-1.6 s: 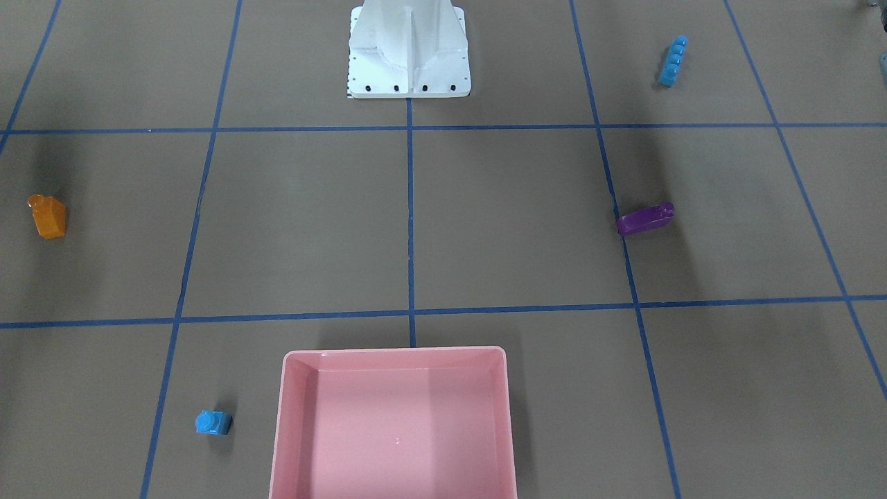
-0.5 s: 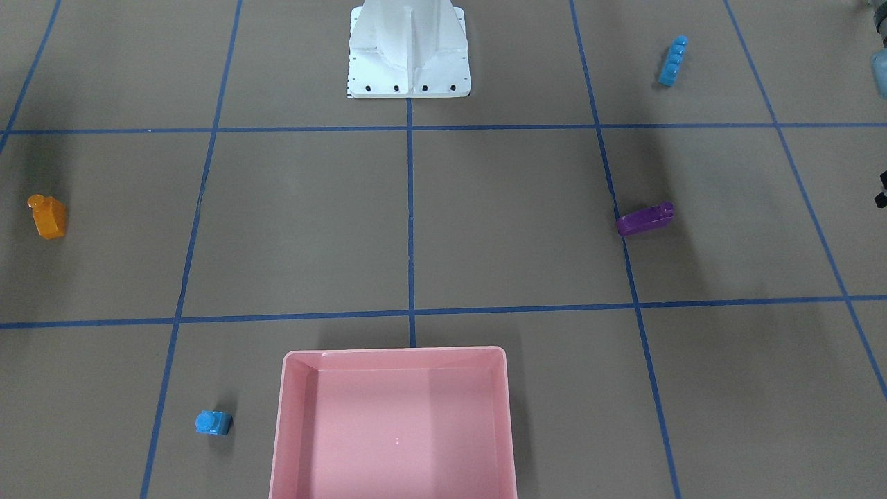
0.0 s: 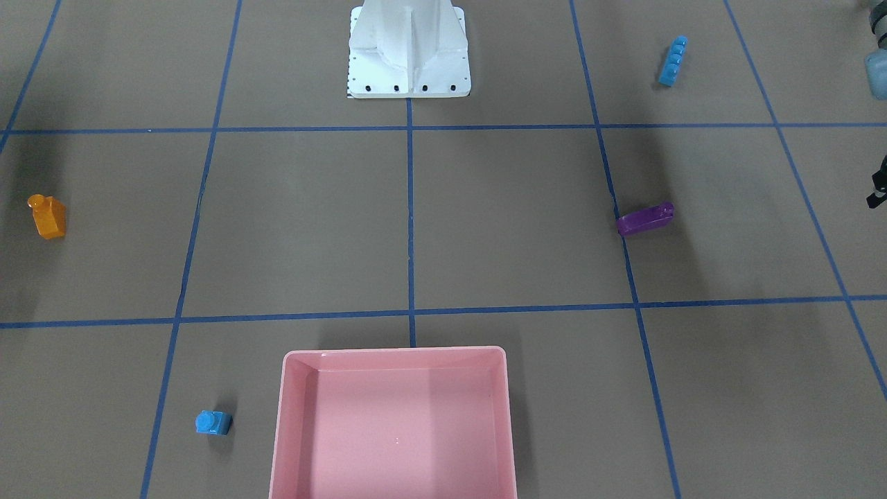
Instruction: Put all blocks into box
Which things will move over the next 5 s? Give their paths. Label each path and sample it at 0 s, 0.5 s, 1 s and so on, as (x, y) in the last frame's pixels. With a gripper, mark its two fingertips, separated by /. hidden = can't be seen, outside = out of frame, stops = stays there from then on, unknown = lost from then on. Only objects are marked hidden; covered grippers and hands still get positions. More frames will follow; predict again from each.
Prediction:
orange block: (49, 216) (49, 216) (49, 216) (49, 216) (49, 216) (72, 237) (134, 295) (196, 352) (247, 368) (296, 380) (345, 393)
robot's left gripper: outside/(872, 206) outside/(871, 205) outside/(871, 204) outside/(872, 204) outside/(871, 203) outside/(868, 201) (881, 213)/(835, 197) (830, 222)/(786, 199) (791, 212)/(748, 182) (715, 198)/(681, 163) (676, 199)/(644, 164)
robot's right gripper: outside (14, 229)/outside (52, 217)/(1, 227) (72, 211)/(23, 221) (70, 214)/(37, 221) (69, 215)/(51, 219) (115, 261)/(95, 264) (215, 343)/(191, 340) (295, 403)/(272, 397) (352, 394)/(330, 389) (371, 385)/(342, 379)

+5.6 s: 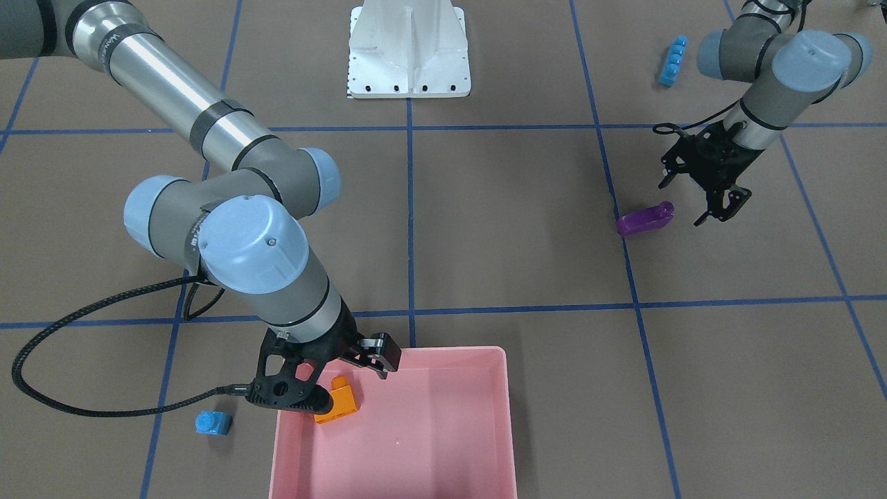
purple block: (646, 219) (646, 219) (644, 219) (626, 220) (608, 220) (587, 226) (535, 281) (483, 337) (451, 383) (453, 412) (451, 417)
robot's left gripper: (695, 225)/(663, 191) (673, 228)/(644, 193) (664, 234)/(635, 200) (665, 234)/(640, 206) (650, 217)/(637, 205) (595, 222)/(578, 211) (505, 254)/(484, 248) (463, 310)/(440, 307) (467, 366)/(443, 365) (474, 389)/(448, 389) (484, 391)/(427, 389)
robot's right gripper: (383, 370)/(324, 364) (342, 357)/(285, 350) (283, 344)/(229, 337) (270, 342)/(217, 334) (266, 343)/(213, 335) (224, 364)/(172, 351) (202, 410)/(149, 395) (219, 433)/(165, 418) (241, 428)/(188, 415) (245, 431)/(195, 418) (233, 430)/(201, 422)

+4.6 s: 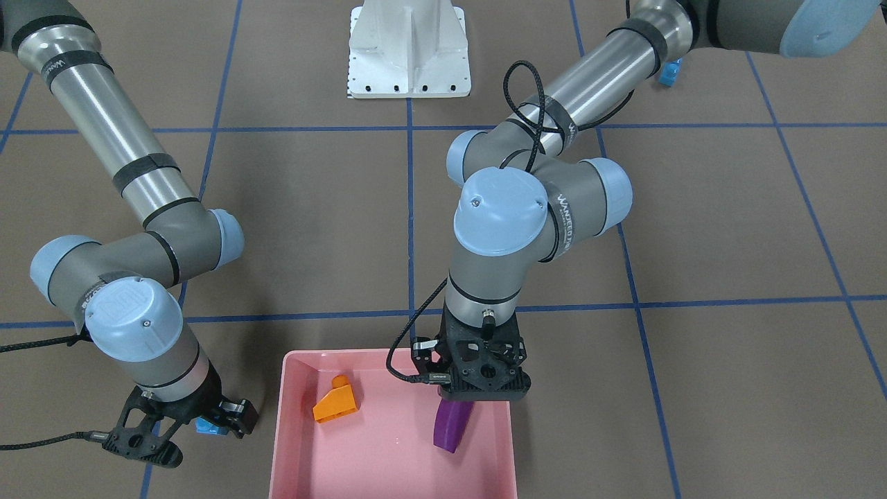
small blue block: (212, 423) (202, 430) (220, 428) (286, 414) (348, 402) (393, 402) (413, 402) stops
robot's left gripper: (474, 390)/(446, 390) (488, 391)/(426, 389) (579, 353)/(521, 344) (670, 294)/(620, 282) (716, 231)/(670, 220) (741, 170)/(693, 162) (731, 140)/(686, 130) (712, 111)/(669, 102) (700, 84)/(660, 72) (684, 68)/(647, 56) (688, 69)/(651, 58)
robot's right gripper: (243, 430)/(195, 418) (228, 431)/(204, 425) (215, 451)/(193, 444) (299, 436)/(277, 428) (362, 405)/(339, 399) (386, 402)/(328, 387) (280, 384)/(219, 366) (131, 288)/(71, 283) (92, 254)/(31, 252) stops

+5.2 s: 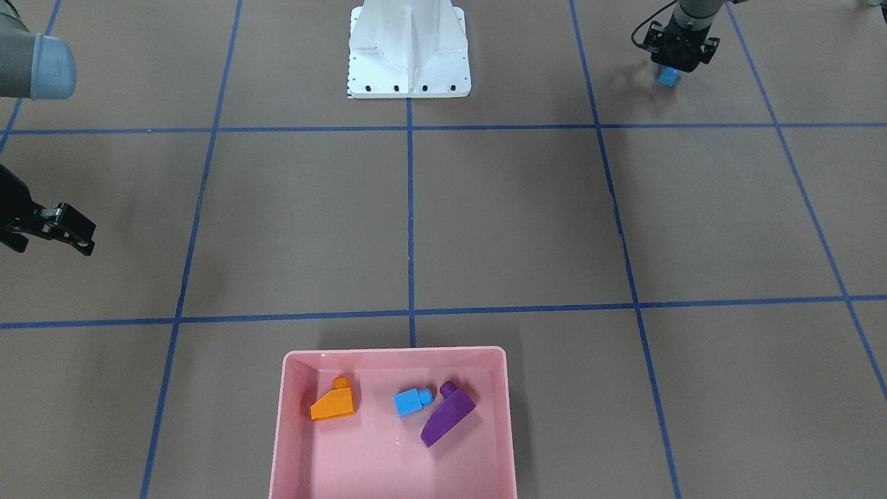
long blue block: (672, 61) (669, 60) (653, 64) (617, 104) (568, 170) (520, 236) (489, 322) (462, 411) (459, 431) (458, 445) (457, 456)
robot's left gripper: (688, 70)/(653, 59) (677, 69)/(662, 64) (659, 63)/(646, 59) (618, 105)/(603, 101) (581, 160)/(563, 157) (528, 231)/(507, 230) (473, 326)/(449, 326) (464, 399)/(440, 400) (479, 421)/(433, 423) (485, 419)/(418, 423) (482, 419)/(415, 422)
robot's right gripper: (91, 250)/(30, 248) (88, 249)/(27, 247) (64, 237)/(2, 237) (6, 215)/outside outside outside outside outside outside outside outside

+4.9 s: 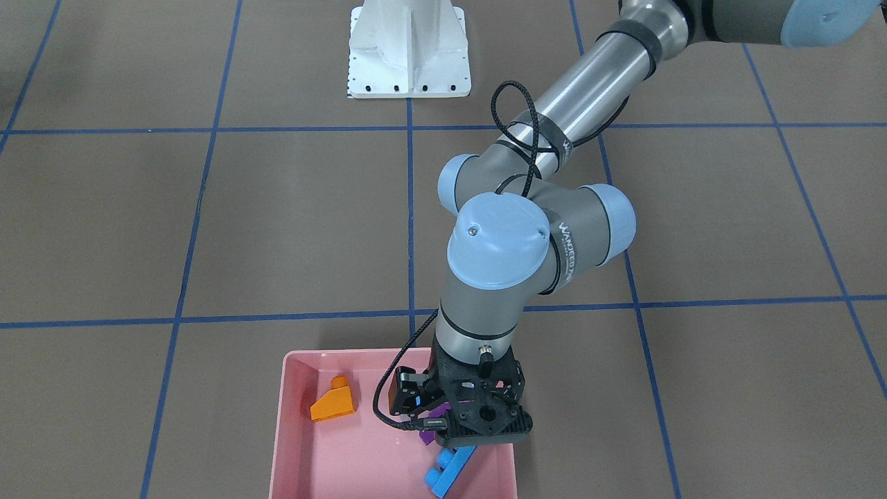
green block: hidden hidden hidden hidden hidden (56, 280) (202, 332) (349, 384) (420, 390) (441, 377) (441, 377)
robot's left gripper: (482, 419)/(415, 422) (480, 418)/(412, 421) (478, 417)/(411, 420) (483, 415)/(413, 417) (550, 386)/(475, 381) (750, 378)/(670, 362) outside/(844, 341) outside outside outside outside
robot's right gripper: outside outside outside outside outside (79, 289)/(58, 288) (290, 348)/(268, 342) (393, 406)/(372, 399) (437, 398)/(398, 386) (268, 369)/(214, 354) outside

